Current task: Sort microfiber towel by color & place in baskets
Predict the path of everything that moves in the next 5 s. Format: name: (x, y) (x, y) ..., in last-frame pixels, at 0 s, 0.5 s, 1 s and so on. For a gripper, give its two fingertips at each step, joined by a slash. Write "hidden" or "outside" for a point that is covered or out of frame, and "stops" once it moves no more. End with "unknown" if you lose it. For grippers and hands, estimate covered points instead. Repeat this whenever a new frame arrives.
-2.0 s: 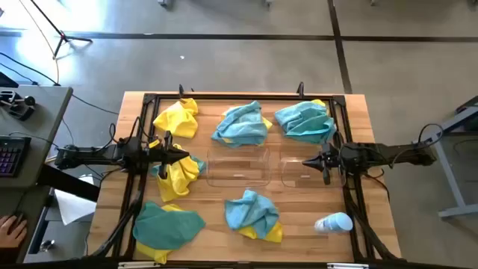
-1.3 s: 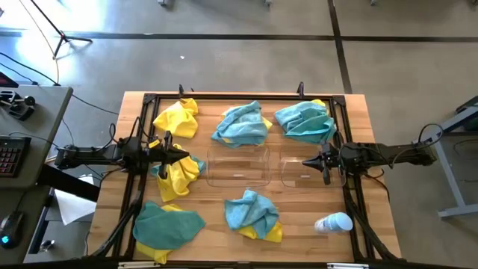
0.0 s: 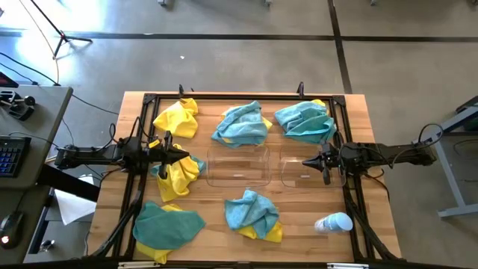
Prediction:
robot's right gripper: (302, 164)/(302, 164) (302, 164)/(302, 164) (302, 164)/(302, 164) (302, 164)/(302, 164) (302, 160)/(302, 160) (302, 160)/(302, 160) (301, 158)/(301, 158) (302, 134)/(302, 134) (287, 109)/(287, 109) (258, 103)/(261, 101) (243, 119)/(247, 113)

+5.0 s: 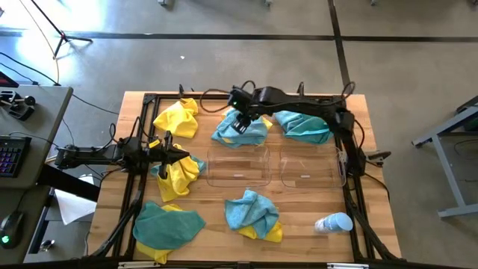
light blue microfiber towel: (243, 124) (243, 125) (244, 125) (257, 114) (292, 125) (297, 149) (302, 165) (311, 175) (311, 175) (309, 174) (307, 172)
robot's right gripper: (243, 120)/(247, 115) (249, 128)/(253, 123) (251, 124)/(251, 124) (265, 100)/(265, 100) (305, 107)/(305, 107) (308, 135)/(308, 135) (314, 156)/(314, 156) (329, 166)/(329, 166) (314, 156)/(314, 156) (313, 166)/(313, 166) (305, 170)/(305, 170)

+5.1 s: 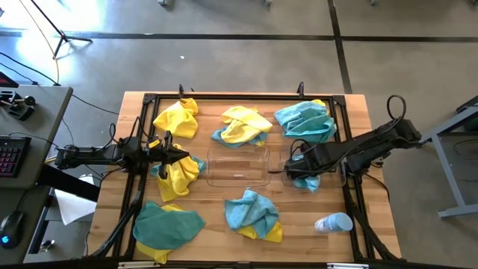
robot's left gripper: (190, 155)/(190, 155) (190, 155)/(190, 155) (190, 155)/(190, 155) (190, 155)/(190, 155) (190, 155)/(190, 155) (190, 154)/(190, 154) (185, 143)/(185, 143) (188, 143)/(188, 143) (187, 157)/(187, 157) (183, 160)/(183, 160) (176, 158)/(182, 158)
robot's right gripper: (306, 169)/(306, 169) (307, 171)/(307, 171) (305, 171)/(308, 171) (302, 169)/(308, 169) (302, 163)/(309, 162) (300, 166)/(307, 163) (307, 156)/(309, 155) (307, 141)/(307, 141) (308, 143)/(308, 143) (304, 154)/(304, 154) (304, 155)/(304, 155)

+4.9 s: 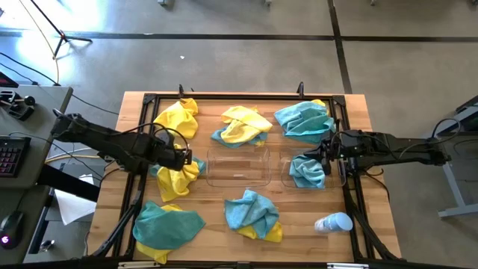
yellow microfiber towel: (177, 173) (177, 173) (176, 174) (173, 172) (184, 161) (219, 151) (243, 151) (237, 157) (238, 163) (238, 166) (238, 169)
robot's left gripper: (176, 157)/(182, 158) (174, 165)/(183, 165) (180, 169)/(183, 169) (177, 164)/(178, 164) (194, 146)/(194, 146) (225, 136)/(225, 136) (237, 139)/(237, 139) (249, 154)/(249, 154) (242, 160)/(242, 160) (239, 164)/(239, 164) (242, 160)/(242, 160)

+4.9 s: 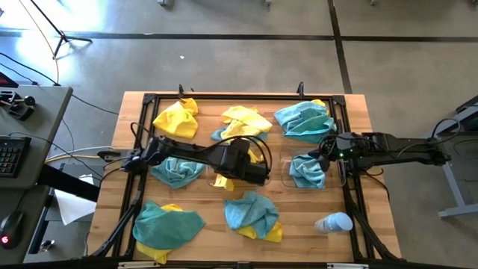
robot's left gripper: (241, 158)/(241, 158) (239, 172)/(239, 172) (245, 171)/(245, 171) (240, 169)/(240, 169) (238, 170)/(238, 170) (240, 171)/(241, 171) (239, 169)/(245, 169) (241, 161)/(247, 161) (248, 158)/(253, 162) (231, 141)/(232, 141) (208, 134)/(208, 135)
robot's right gripper: (308, 155)/(308, 155) (309, 157)/(309, 157) (311, 160)/(311, 160) (312, 161)/(312, 161) (312, 161)/(312, 161) (312, 161)/(312, 161) (312, 160)/(312, 160) (312, 160)/(312, 160) (306, 157)/(306, 157) (295, 135)/(295, 135) (306, 120)/(309, 119)

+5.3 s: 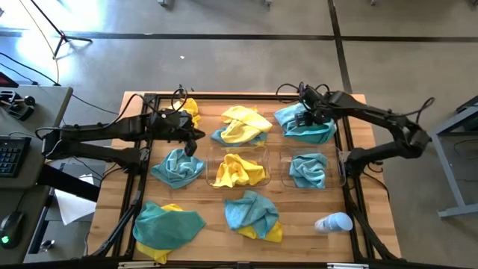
teal microfiber towel: (310, 126) (310, 128) (311, 128) (305, 133) (298, 145) (304, 167) (303, 170) stops
robot's right gripper: (308, 122)/(316, 121) (304, 129)/(315, 128) (313, 129)/(313, 129) (316, 124)/(316, 124) (305, 147)/(306, 147) (320, 164)/(320, 164) (309, 171)/(309, 171) (297, 178)/(298, 178) (296, 175)/(302, 176) (303, 164)/(309, 164) (299, 171)/(300, 171)

